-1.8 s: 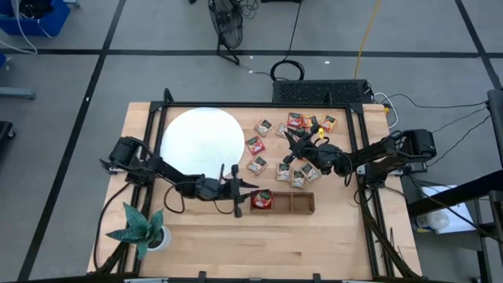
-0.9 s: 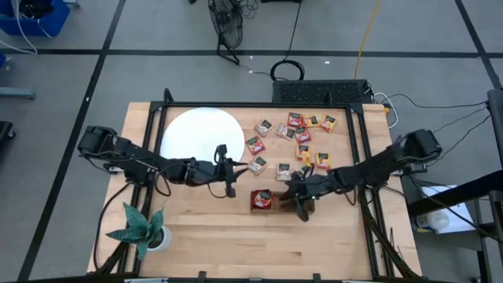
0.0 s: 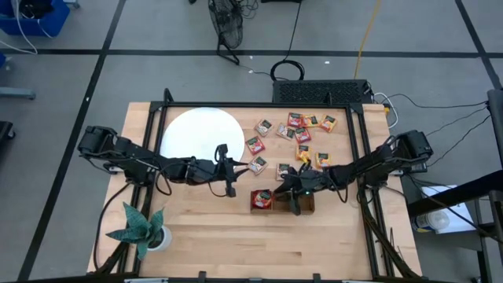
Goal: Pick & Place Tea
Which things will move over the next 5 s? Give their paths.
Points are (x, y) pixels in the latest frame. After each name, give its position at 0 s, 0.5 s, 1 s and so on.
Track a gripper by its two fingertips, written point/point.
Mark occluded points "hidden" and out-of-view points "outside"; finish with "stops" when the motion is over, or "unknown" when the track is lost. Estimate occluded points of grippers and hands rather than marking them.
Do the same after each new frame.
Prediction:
robot's right gripper: (273, 199)/(273, 193) (272, 199)/(272, 193) (269, 200)/(269, 195) (269, 196)/(269, 196) (267, 198)/(267, 198) (268, 194)/(268, 194) (269, 196)/(269, 196) (267, 199)/(267, 199) (266, 198)/(266, 198) (265, 194)/(265, 191) (266, 191)/(267, 184)

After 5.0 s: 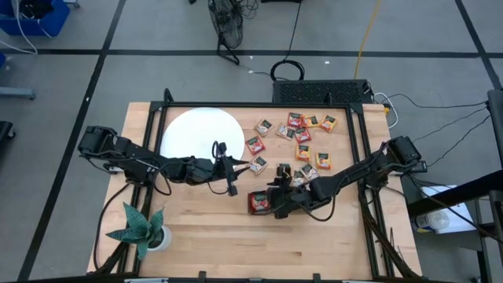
red tea bag: (255, 145) (255, 145) hidden hidden hidden hidden (274, 148) (276, 152) (277, 152) (277, 153) (276, 166)
robot's left gripper: (250, 161)/(251, 165) (247, 144)/(252, 153) (259, 142)/(264, 152) (254, 142)/(260, 152) (254, 147)/(258, 153) (258, 142)/(258, 143) (275, 150)/(275, 151) (276, 153)/(276, 154) (278, 155)/(278, 156) (277, 156)/(277, 157) (270, 158)/(271, 162)
robot's right gripper: (266, 191)/(267, 184) (282, 163)/(284, 156) (293, 142)/(297, 136) (298, 141)/(301, 136) (298, 141)/(301, 136) (293, 147)/(296, 140) (286, 156)/(287, 149) (283, 149)/(284, 143) (278, 153)/(279, 147) (279, 148)/(279, 148) (280, 155)/(280, 155)

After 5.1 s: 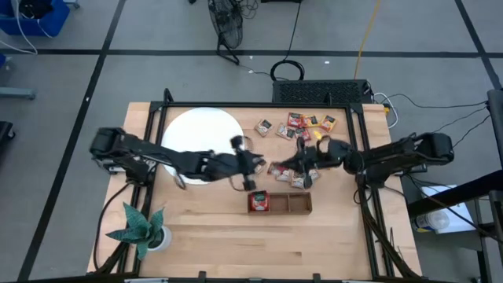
red tea bag: (276, 169) (259, 196) (256, 199) (257, 201) (257, 201) (258, 201) (258, 201) (258, 201) hidden hidden hidden
robot's left gripper: (265, 154)/(266, 158) (251, 151)/(252, 153) (252, 157)/(252, 159) (252, 156)/(252, 159) (253, 163)/(254, 165) (267, 216)/(267, 219) (265, 215)/(265, 228) (260, 209)/(260, 223) stops
robot's right gripper: (279, 165)/(279, 165) (261, 201)/(261, 201) (258, 201)/(258, 201) (258, 204)/(258, 199) (260, 202)/(261, 192) (289, 191)/(290, 181) (296, 192)/(296, 182) stops

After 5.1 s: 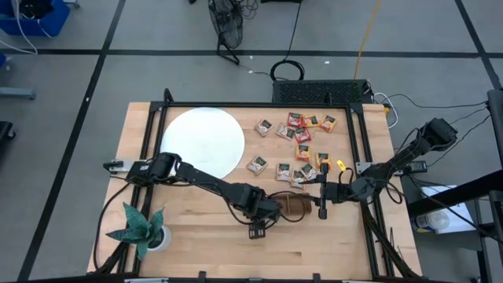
red tea bag: (303, 135) (303, 135) (303, 135) (303, 135) (303, 135) (303, 135) hidden hidden hidden hidden (263, 145)
robot's left gripper: (260, 210)/(261, 222) (261, 205)/(263, 217) (259, 202)/(261, 214) (263, 205)/(264, 218) (269, 192)/(269, 207) (267, 179)/(266, 193) (252, 150)/(251, 164) (251, 153)/(249, 167) (251, 154)/(248, 167) (250, 152)/(249, 165) (249, 144)/(252, 151)
robot's right gripper: (297, 193)/(298, 184) (297, 193)/(298, 184) (297, 193)/(298, 184) (297, 193)/(298, 184) (297, 190)/(298, 181) (292, 167)/(295, 159) (299, 142)/(300, 135) (304, 142)/(304, 135) (305, 141)/(305, 138) (304, 133)/(304, 133) (271, 148)/(271, 148)

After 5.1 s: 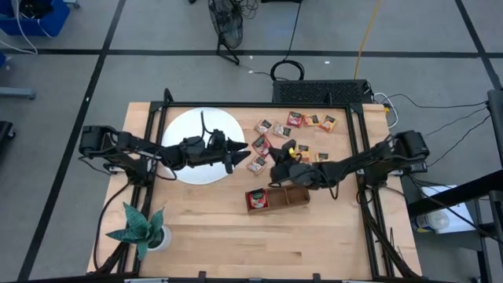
red tea bag: (263, 145) (257, 149) (256, 148) (259, 150) (256, 179) (255, 197) stops
robot's left gripper: (249, 144)/(252, 152) (248, 142)/(252, 148) (256, 142)/(260, 150) (258, 150)/(258, 151) (252, 176)/(252, 176) (255, 202)/(255, 202) (259, 202)/(259, 202) (259, 201)/(259, 203) (260, 195)/(259, 202) (252, 180)/(252, 191) (247, 160)/(249, 171)
robot's right gripper: (268, 148)/(268, 148) (262, 151)/(262, 151) (263, 150)/(263, 150) (262, 151)/(263, 150) (266, 164)/(267, 161) (265, 161)/(267, 158) (266, 162)/(267, 159) (266, 162)/(267, 159) (267, 163)/(268, 160) (269, 157)/(271, 154) (293, 133)/(297, 123)

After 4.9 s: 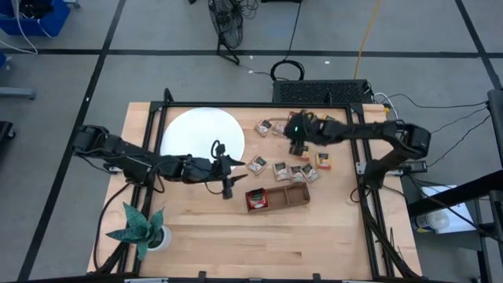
red tea bag: (295, 119) hidden hidden hidden (266, 150) (265, 151) (263, 153) (262, 157) (259, 177) (258, 192) (257, 196)
yellow tea bag: (311, 120) hidden hidden (313, 120) (326, 128) (331, 131) stops
robot's left gripper: (247, 163)/(249, 174) (246, 152)/(248, 162) (244, 153)/(247, 163) (243, 154)/(246, 164) (244, 154)/(247, 163) (248, 149)/(253, 156) (258, 151)/(262, 158) (260, 150)/(262, 154) (258, 174)/(258, 174) (256, 204)/(256, 204) (259, 202)/(259, 202)
robot's right gripper: (289, 136)/(292, 127) (292, 130)/(295, 122) (293, 130)/(295, 123) (296, 127)/(296, 127) (277, 139)/(277, 139) (264, 159)/(264, 159) (262, 160)/(262, 160) (261, 162)/(261, 162) (268, 162)/(269, 160) (280, 161)/(281, 158) (279, 164)/(280, 162)

